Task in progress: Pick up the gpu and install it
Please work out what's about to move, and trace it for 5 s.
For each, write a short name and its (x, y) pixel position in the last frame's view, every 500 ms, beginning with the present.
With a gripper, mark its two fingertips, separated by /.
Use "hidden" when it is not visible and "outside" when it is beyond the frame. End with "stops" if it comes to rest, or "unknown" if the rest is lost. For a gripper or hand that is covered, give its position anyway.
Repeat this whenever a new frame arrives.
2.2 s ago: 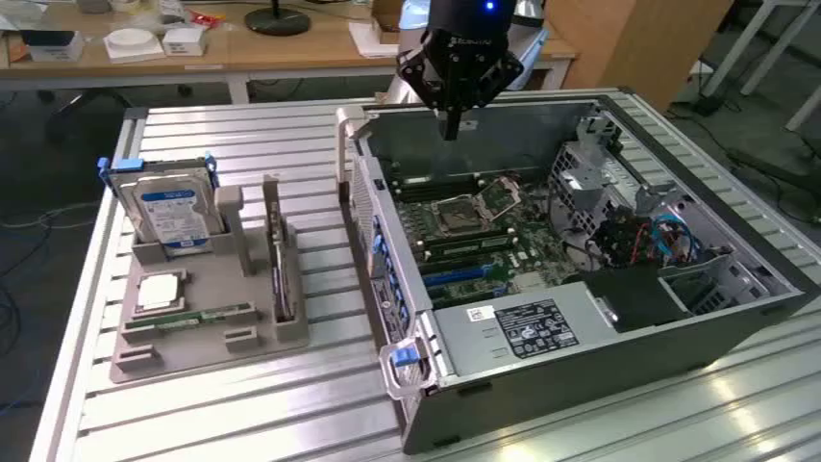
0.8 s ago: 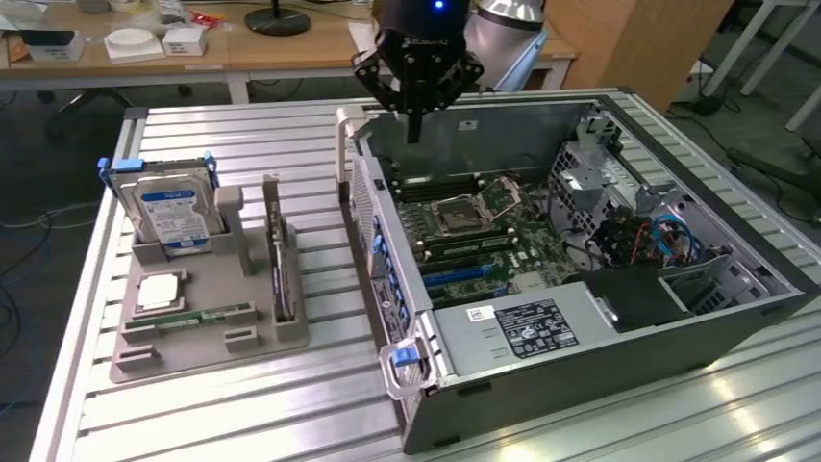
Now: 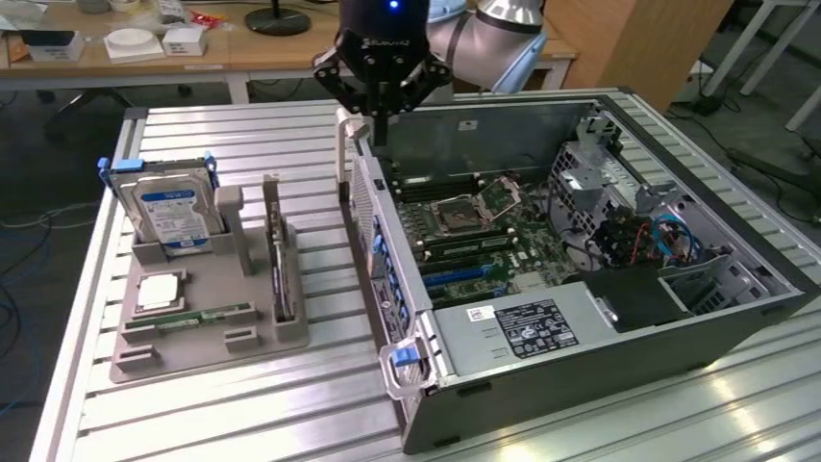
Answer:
gripper: (378, 146)/(378, 146) (357, 148)/(357, 148) (336, 151)/(336, 151) (317, 153)/(317, 153) (297, 155)/(296, 155) (277, 158)/(276, 158) (257, 160)/(257, 160) (240, 162)/(240, 162) (233, 163)/(233, 163) stops

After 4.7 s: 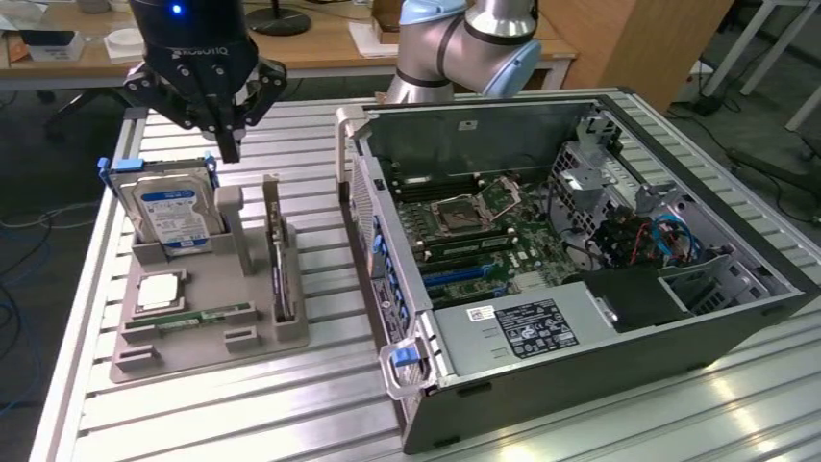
gripper: (234, 163)/(233, 163) (244, 163)/(222, 164) (252, 161)/(213, 164) (256, 160)/(210, 165) (260, 167)/(215, 171) (261, 173)/(217, 178) (263, 184)/(219, 190) (265, 193)/(221, 199) (269, 203)/(226, 208) (278, 209)/(236, 214) (281, 215)/(239, 221)

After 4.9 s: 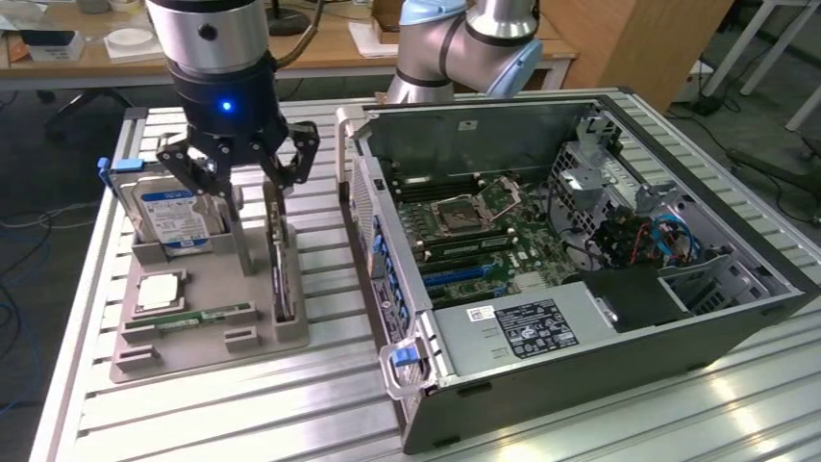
gripper: (280, 214)/(239, 219) (283, 223)/(242, 228) (285, 232)/(244, 238) (290, 238)/(250, 244) (294, 243)/(254, 249) (295, 248)/(256, 254) (295, 252)/(257, 258) (296, 257)/(258, 263) (297, 262)/(259, 268) stops

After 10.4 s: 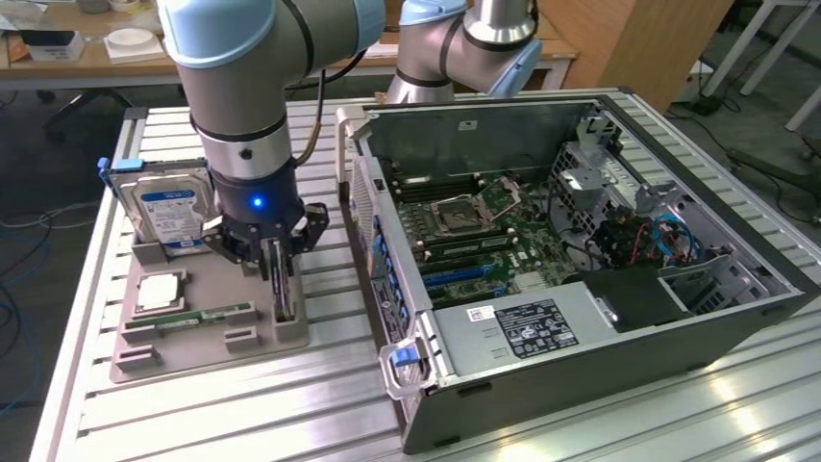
graphics card: (278, 257) (278, 257) (278, 257) (278, 257) (277, 254) (276, 248) (274, 241) (273, 234) (271, 225) (269, 212) (267, 198)
gripper: (290, 274)/(268, 278) (286, 275)/(271, 278) (286, 275)/(272, 277) (286, 275)/(272, 277) (285, 273)/(272, 276) (284, 264)/(270, 267) (283, 257)/(268, 260) (281, 250)/(267, 253) (280, 241)/(265, 243) (277, 228)/(262, 231) (275, 214)/(259, 216)

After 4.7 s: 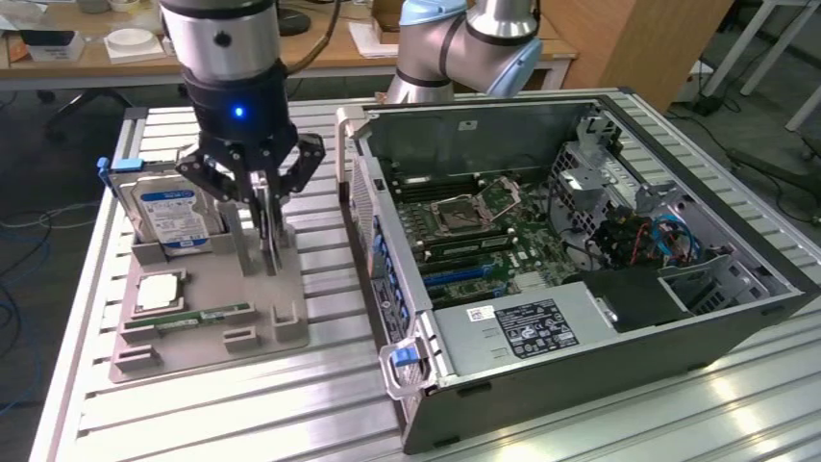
graphics card: (268, 207) (266, 193) (262, 178) (260, 161) (257, 144) (258, 138) (259, 132) (268, 128) (289, 126) (309, 125) (318, 124)
gripper: (276, 223)/(261, 225) (274, 208)/(258, 210) (271, 193)/(254, 195) (268, 176)/(251, 178) (265, 157)/(247, 159) (263, 143)/(244, 145) (264, 147)/(244, 149) (278, 146)/(258, 148) (297, 144)/(279, 146) (316, 143)/(298, 145) (327, 142)/(309, 144)

